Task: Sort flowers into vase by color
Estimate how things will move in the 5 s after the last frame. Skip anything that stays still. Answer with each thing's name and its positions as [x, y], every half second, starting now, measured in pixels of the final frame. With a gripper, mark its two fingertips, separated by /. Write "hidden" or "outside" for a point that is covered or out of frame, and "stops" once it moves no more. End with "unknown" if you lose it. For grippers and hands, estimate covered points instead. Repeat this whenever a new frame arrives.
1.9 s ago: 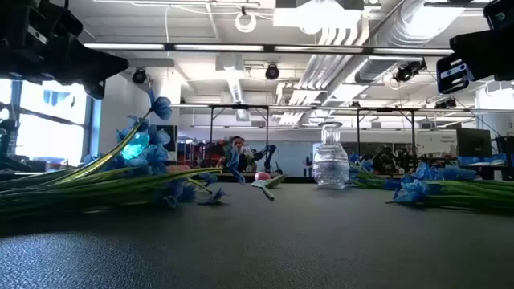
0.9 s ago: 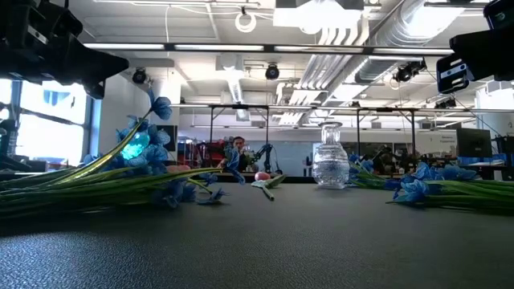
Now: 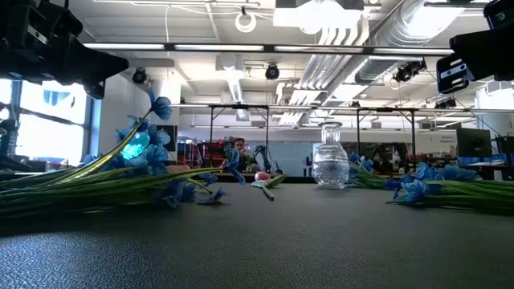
blue flower bunch: [459, 188] [459, 188] [459, 188] [459, 188] [459, 188] [459, 188] [452, 188] [439, 171] [414, 130] [390, 89] [332, 33]
right gripper: [450, 42]/[453, 45] [450, 42]/[453, 45] [443, 19]/[446, 23] [410, 37]/[413, 40] [431, 53]/[436, 54] outside outside outside outside [427, 101]/[440, 104] [344, 25]/[352, 26]

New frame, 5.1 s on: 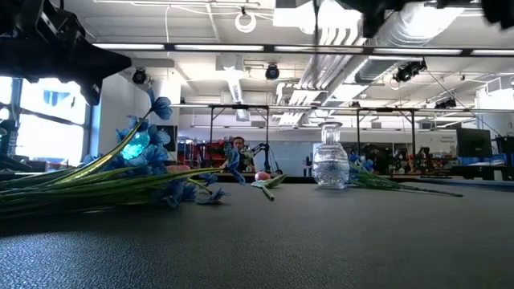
blue flower bunch: [316, 20] [324, 32] [332, 36] [328, 55] [324, 75] [321, 90] [322, 88] stops
left gripper: [131, 61]/[128, 64] [128, 59]/[125, 62] [130, 64]/[128, 67] [130, 64]/[128, 67] [130, 64]/[128, 67] [130, 63]/[128, 67] [129, 63]/[127, 66] [129, 63]/[126, 66] [127, 61]/[124, 64] [126, 60]/[124, 63] [116, 27]/[113, 30]
right gripper: [316, 0]/[323, 0] [321, 30]/[327, 32] [328, 46]/[333, 48] [327, 49]/[331, 60] [326, 52]/[329, 72] [335, 56]/[337, 81] [381, 63]/[389, 83] [428, 69]/[441, 85] outside outside outside

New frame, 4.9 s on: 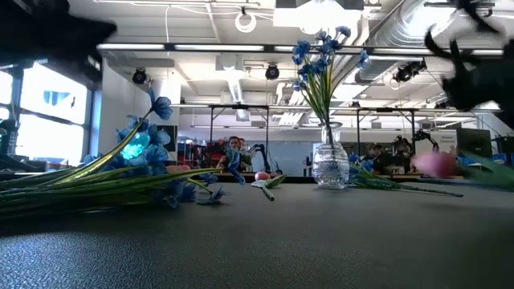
pink tulip: [470, 169] [345, 72] [290, 58] [283, 61] [292, 69] [300, 75] [277, 91] [221, 61] [162, 47] [148, 63] [149, 80]
left gripper: [116, 27]/[113, 30] outside outside outside outside [310, 0]/[305, 1] [304, 15]/[296, 18] outside [175, 2]/[169, 3] [153, 37]/[149, 38] [155, 56]/[149, 57]

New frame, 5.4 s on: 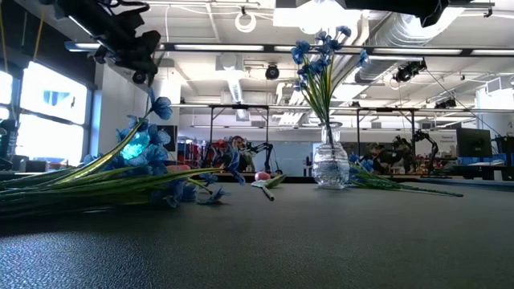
pink tulip: [149, 93] [150, 107] stops
blue flower bunch: [384, 178] [384, 178] [384, 178] [384, 178] [384, 178] [385, 179] [391, 179] [399, 178] [407, 177] [412, 175] [407, 151]
left gripper: [156, 71]/[150, 72] [143, 63]/[132, 67] [145, 25]/[139, 37] [176, 20]/[174, 37] [199, 12]/[199, 32] [207, 8]/[207, 28] [206, 8]/[207, 28] [205, 8]/[205, 29] stops
right gripper: [336, 0]/[347, 6] [337, 0]/[349, 2] outside [397, 148]/[418, 145] [392, 166]/[412, 163] [394, 183]/[405, 181] [416, 186]/[422, 185] [447, 183]/[454, 184] [478, 181]/[485, 182] [477, 187]/[485, 189] [446, 172]/[454, 174]

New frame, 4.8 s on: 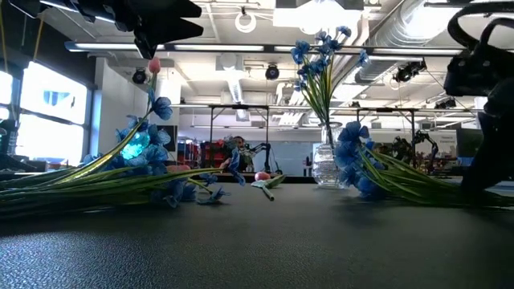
blue flower bunch: [414, 173] [395, 117] [384, 83] hidden hidden [341, 3] [328, 12] [305, 21] [281, 30] [265, 36] [313, 22]
left gripper: [202, 11]/[203, 31] [202, 11]/[203, 31] [202, 11]/[203, 31] outside outside outside outside outside outside outside [235, 74]/[232, 76]
right gripper: [463, 195]/[471, 197] [420, 138]/[427, 140] [394, 104]/[401, 107] outside outside outside outside outside outside outside outside

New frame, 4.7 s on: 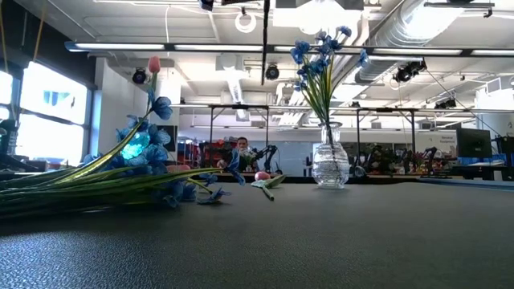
blue flower bunch: [324, 87] [324, 87] [323, 87] [322, 87] [322, 87] [322, 87] [309, 90] [306, 91] [317, 89] [321, 88] [322, 87]
blue flower bunch: [265, 37] [345, 11] [338, 20] [336, 25] [360, 37] [379, 45] [359, 52] [341, 60] [341, 78] [342, 86] [343, 91]
left gripper: outside [235, 74]/[232, 76] [204, 90]/[201, 93] [187, 95]/[183, 99] [187, 91]/[184, 94] [197, 80]/[194, 83] [203, 74]/[200, 77] stops
right gripper: outside outside [328, 35]/[337, 35] [328, 35]/[336, 36] [354, 44]/[361, 46] [367, 55]/[372, 58] [345, 64]/[350, 68] [330, 71]/[336, 73] [333, 84]/[340, 86] [337, 76]/[350, 78] [340, 61]/[361, 65]

